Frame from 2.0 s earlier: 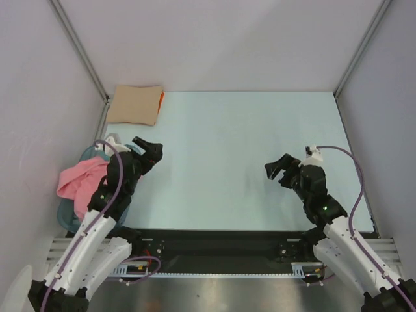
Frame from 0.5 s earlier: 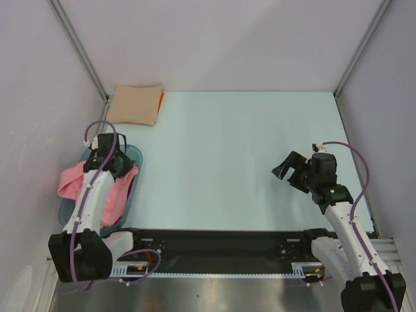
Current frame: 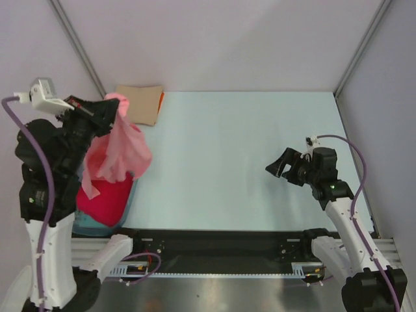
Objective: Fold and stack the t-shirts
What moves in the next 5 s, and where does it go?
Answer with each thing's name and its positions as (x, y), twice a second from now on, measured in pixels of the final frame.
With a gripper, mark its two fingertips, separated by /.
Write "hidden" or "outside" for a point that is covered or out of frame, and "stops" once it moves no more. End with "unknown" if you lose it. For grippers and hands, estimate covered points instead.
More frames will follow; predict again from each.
pink t-shirt: (117, 151) (230, 139) (235, 191) (235, 192) (232, 190) (203, 146) (218, 127) (250, 151) (261, 158) stops
robot's left gripper: (118, 98)/(118, 98) (196, 70)/(196, 70) (201, 169)/(201, 169) (197, 172)/(197, 172) (194, 167)/(194, 167) (131, 111)/(131, 111) (214, 142)/(214, 142) (284, 209)/(284, 209) (241, 174)/(253, 178) (187, 143)/(202, 141) (191, 127)/(207, 126)
robot's right gripper: (266, 168)/(281, 174) (245, 175)/(256, 164) (246, 188)/(258, 186) (239, 200)/(253, 203) (240, 189)/(240, 189) (221, 75)/(221, 75) (280, 76)/(280, 76) (304, 124)/(304, 124) (320, 128)/(332, 134) (274, 151)/(288, 156) (302, 161)/(314, 170)

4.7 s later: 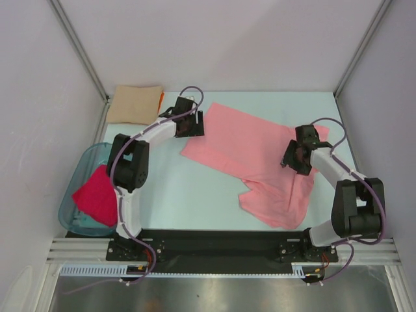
pink t-shirt: (262, 159) (262, 159) (261, 158) (257, 158) (258, 157) (248, 142) (239, 139) (244, 135) stops
robot's left gripper: (188, 136)/(203, 134) (192, 127)/(207, 126) (203, 126)/(204, 126) (188, 127)/(188, 127) (175, 114)/(175, 114) (148, 104)/(148, 104) (170, 109)/(170, 109) (164, 89)/(175, 86) (160, 141)/(167, 137) (161, 159)/(167, 155) (162, 165)/(168, 161)
robot's right gripper: (284, 166)/(297, 172) (308, 153)/(320, 162) (311, 139)/(322, 147) (309, 136)/(309, 136) (325, 123)/(325, 123) (351, 110)/(351, 110) (320, 91)/(320, 91) (302, 81)/(312, 86) (283, 145)/(293, 149) (273, 164)/(283, 169) (276, 169)/(286, 175)

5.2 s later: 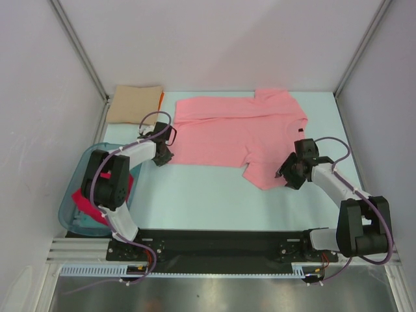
robot's right gripper: (277, 176)/(286, 184) (273, 184)/(281, 191) (276, 187)/(276, 187) (275, 179)/(276, 179) (272, 169)/(279, 173) (269, 184)/(276, 190) (273, 182)/(278, 188) (273, 180)/(276, 184) (272, 181)/(274, 185) (278, 184)/(278, 184) (304, 185)/(304, 185)

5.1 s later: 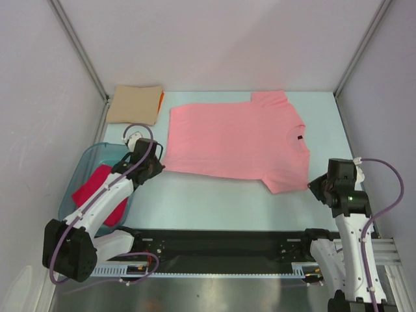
pink t-shirt: (241, 142) (243, 150) (244, 154) (243, 150) (241, 142) (240, 139) stops
robot's left gripper: (158, 168)/(158, 168) (157, 177)/(157, 177) (158, 180)/(158, 180) (162, 167)/(162, 167) (163, 157)/(163, 157) (164, 156)/(164, 156) (164, 150)/(164, 150) (165, 150)/(165, 150) (155, 151)/(169, 145) (160, 171)/(174, 164) (162, 178)/(171, 171)
robot's right gripper: (311, 186)/(311, 186) (317, 199)/(317, 199) (306, 193)/(306, 193) (302, 163)/(302, 163) (299, 139)/(299, 139) (293, 131)/(293, 131) (302, 132)/(302, 132) (303, 133)/(303, 133) (297, 136)/(305, 142) (310, 163)/(322, 174) (304, 171)/(314, 183)

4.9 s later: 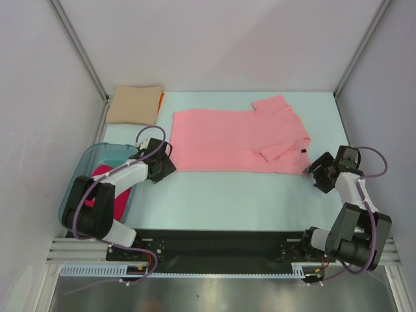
pink t-shirt: (240, 139) (240, 139) (240, 139) (240, 140) (242, 146) (243, 161) (244, 169) stops
robot's left gripper: (161, 178)/(172, 170) (160, 175)/(169, 169) (160, 173)/(169, 166) (166, 166)/(166, 166) (162, 173)/(162, 173) (159, 187)/(159, 187) (155, 198)/(163, 191) (159, 184)/(166, 179) (202, 185)/(209, 184) (255, 186)/(263, 187) (267, 190)/(276, 191)
robot's right gripper: (305, 171)/(315, 184) (303, 170)/(310, 181) (304, 169)/(310, 179) (308, 175)/(308, 175) (316, 185)/(316, 185) (323, 204)/(323, 204) (329, 197)/(336, 212) (310, 168)/(319, 177) (292, 170)/(304, 179) stops

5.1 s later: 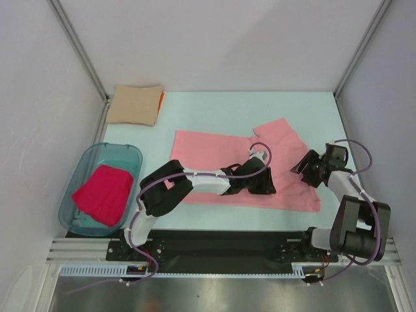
robot's left gripper: (267, 191)/(275, 191) (270, 191)/(272, 190) (268, 191)/(272, 191) (271, 191)/(274, 191) (272, 191)/(275, 191) (274, 190)/(274, 190) (272, 189)/(275, 189) (270, 192)/(275, 191) (271, 190)/(271, 190) (263, 190)/(263, 190) (262, 195)/(262, 195)
robot's right gripper: (292, 170)/(302, 178) (293, 170)/(302, 178) (295, 171)/(300, 177) (296, 171)/(301, 177) (297, 172)/(302, 177) (299, 171)/(303, 174) (301, 171)/(302, 172) (300, 171)/(302, 172) (301, 174)/(301, 174) (302, 175)/(302, 175) (306, 190)/(306, 190)

